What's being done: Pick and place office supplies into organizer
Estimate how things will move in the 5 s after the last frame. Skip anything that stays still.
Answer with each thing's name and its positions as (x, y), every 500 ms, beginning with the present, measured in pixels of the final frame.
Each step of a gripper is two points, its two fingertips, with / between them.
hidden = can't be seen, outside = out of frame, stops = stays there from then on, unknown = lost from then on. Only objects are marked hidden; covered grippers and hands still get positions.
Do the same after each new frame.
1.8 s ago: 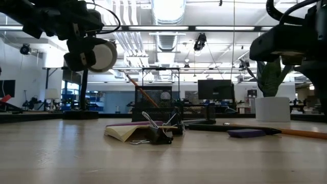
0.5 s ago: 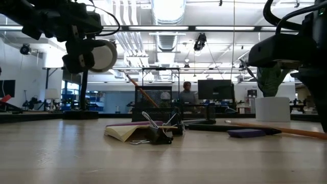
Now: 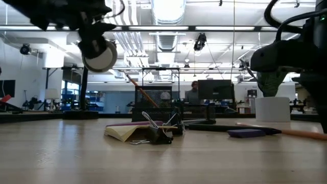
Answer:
orange pencil: (289, 132) (290, 131) (290, 131) (290, 131) (288, 131) (283, 132) (237, 130) stops
black pen: (232, 129) (232, 129) (232, 129) (232, 129) (232, 129) (232, 129) (223, 127) (220, 127) stops
yellow sticky note pad: (136, 132) (136, 132) (136, 132) (136, 132) (136, 132) (136, 132) (128, 132) stops
black binder clip: (176, 124) (176, 124) (176, 124) (176, 124) (176, 124) (176, 124) (180, 127) (189, 135) stops
robot's left gripper: (114, 25)/(111, 13) (154, 34)/(148, 24) (207, 54)/(200, 50) (238, 80)/(234, 81) (168, 75)/(165, 74) (138, 47)/(137, 46) (134, 48)/(133, 48) (150, 76)/(149, 75) (156, 72)/(156, 70) (155, 74)/(154, 73) (155, 75)/(155, 73)
robot's right gripper: outside outside outside outside (325, 120)/(325, 120) (270, 131)/(270, 131) (239, 103)/(239, 103) (317, 113)/(317, 113) (315, 113)/(315, 113) (299, 125)/(300, 125) (298, 128)/(298, 128)

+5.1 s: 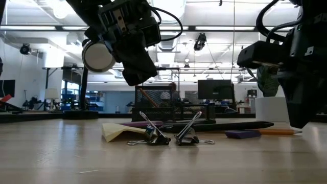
orange pencil: (237, 130) (234, 129) (232, 126) (221, 125) (221, 125) (221, 125) (219, 125) stops
robot's left gripper: (155, 75)/(154, 73) (155, 75)/(154, 73) (153, 76)/(152, 74) (161, 78)/(160, 76) (159, 80)/(159, 78) (160, 80)/(159, 78) (160, 80)/(159, 78) (160, 79)/(160, 76) (164, 96)/(163, 94) (172, 92)/(171, 87) (178, 107)/(179, 106)
robot's right gripper: (298, 129)/(298, 129) (299, 131)/(299, 131) (301, 134)/(301, 134) (283, 123)/(283, 123) (273, 123)/(273, 123) (274, 125)/(274, 125) (267, 128)/(267, 128) (268, 131)/(268, 131) stops

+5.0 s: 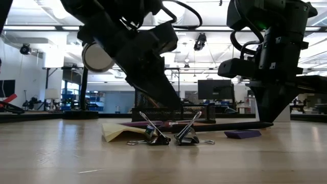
orange pencil: (217, 125) (217, 125) (217, 125) (217, 125) (217, 125) (211, 115) (205, 104) (198, 94) (152, 49) (129, 61) (137, 76)
black pen: (185, 124) (183, 124) (181, 124) (178, 125) (175, 125) (174, 125) stops
robot's left gripper: (178, 107)/(179, 106) (175, 124)/(176, 124) (174, 126)/(175, 126) (180, 121)/(183, 118) (180, 131)/(184, 129) (177, 133)/(179, 133) (175, 135)/(175, 135) (162, 96)/(162, 96) (118, 39)/(118, 39) (114, 48)/(113, 48) (126, 58)/(125, 58)
robot's right gripper: (267, 131)/(268, 132) (267, 131)/(268, 131) (267, 131)/(268, 131) (268, 132)/(268, 132) (269, 132)/(269, 132) (269, 132)/(269, 132) (269, 132)/(269, 132) (265, 93)/(265, 93) (262, 94)/(262, 94) (258, 94)/(258, 94) (257, 94)/(258, 94)

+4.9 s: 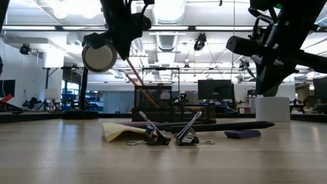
orange pencil: (137, 76) (137, 76) (136, 76) (137, 79) (139, 85) (142, 90) stops
black pen: (220, 127) (220, 127) (220, 127) (220, 127) (220, 127) (220, 127) (222, 127) (227, 128) (243, 130) (246, 130) (246, 130)
robot's left gripper: (126, 58)/(126, 59) (118, 45)/(118, 45) (116, 47)/(116, 47) (129, 62)/(126, 63) (127, 42)/(119, 49) (86, 41)/(83, 36) (85, 57)/(82, 54) (85, 59)/(81, 56) (87, 58)/(83, 56) (89, 58)/(85, 55) (90, 58)/(87, 56)
robot's right gripper: (257, 94)/(258, 94) (258, 95)/(258, 95) (259, 96)/(259, 96) (259, 96)/(259, 96) (249, 97)/(249, 97) (241, 101)/(240, 102) (220, 120)/(219, 118) (208, 132)/(211, 129) (228, 99)/(226, 97) (255, 122)/(249, 117) (258, 136)/(252, 131)

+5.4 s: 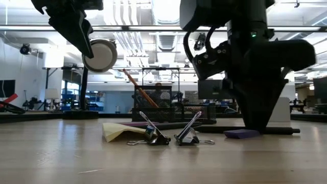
black pen: (246, 130) (244, 130) (228, 119) (204, 94) (180, 66) (176, 73) (171, 80) (167, 86) (163, 92) (159, 97) (158, 99)
robot's left gripper: (92, 57)/(89, 54) (92, 57)/(88, 55) (92, 57)/(89, 55) (85, 57)/(82, 55) (79, 42)/(78, 36) (73, 54)/(73, 48) (74, 56)/(75, 50) (77, 56)/(78, 51) (82, 57)/(84, 52) (84, 57)/(86, 51) (84, 54)/(85, 45)
robot's right gripper: (262, 140)/(257, 138) (252, 142)/(250, 140) (247, 134)/(247, 133) (211, 86)/(211, 86) (189, 62)/(189, 62) (183, 62)/(182, 62) (179, 77)/(178, 77) (171, 75)/(170, 74) (171, 78)/(169, 77) (170, 75)/(162, 69) (186, 61)/(178, 64)

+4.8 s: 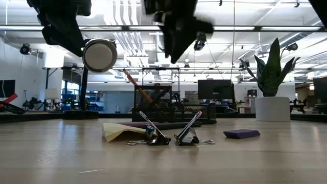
black pen: (171, 126) (171, 126) (171, 126) (171, 126) (171, 126) (176, 126) (176, 117) (167, 77) (164, 57) (167, 70) (163, 91)
purple pen: (144, 124) (144, 124) (144, 124) (144, 124) (144, 124) (143, 124) (138, 125) stops
robot's left gripper: (82, 55)/(84, 47) (84, 54)/(85, 46) (84, 54)/(85, 46) (84, 54)/(84, 47) (84, 55)/(84, 47) (84, 55)/(85, 47) (85, 55)/(85, 47) (85, 54)/(86, 47) (91, 46)/(92, 37) (100, 31)/(102, 18) (99, 26)/(100, 11)
robot's right gripper: (172, 64)/(167, 60) (190, 91)/(177, 90) (195, 117)/(186, 116) (194, 120)/(186, 119) (192, 126)/(184, 124) (192, 130)/(188, 129) (188, 123)/(187, 123) (181, 77)/(180, 77) (172, 53)/(172, 53) (175, 65)/(174, 65) (172, 81)/(171, 80)

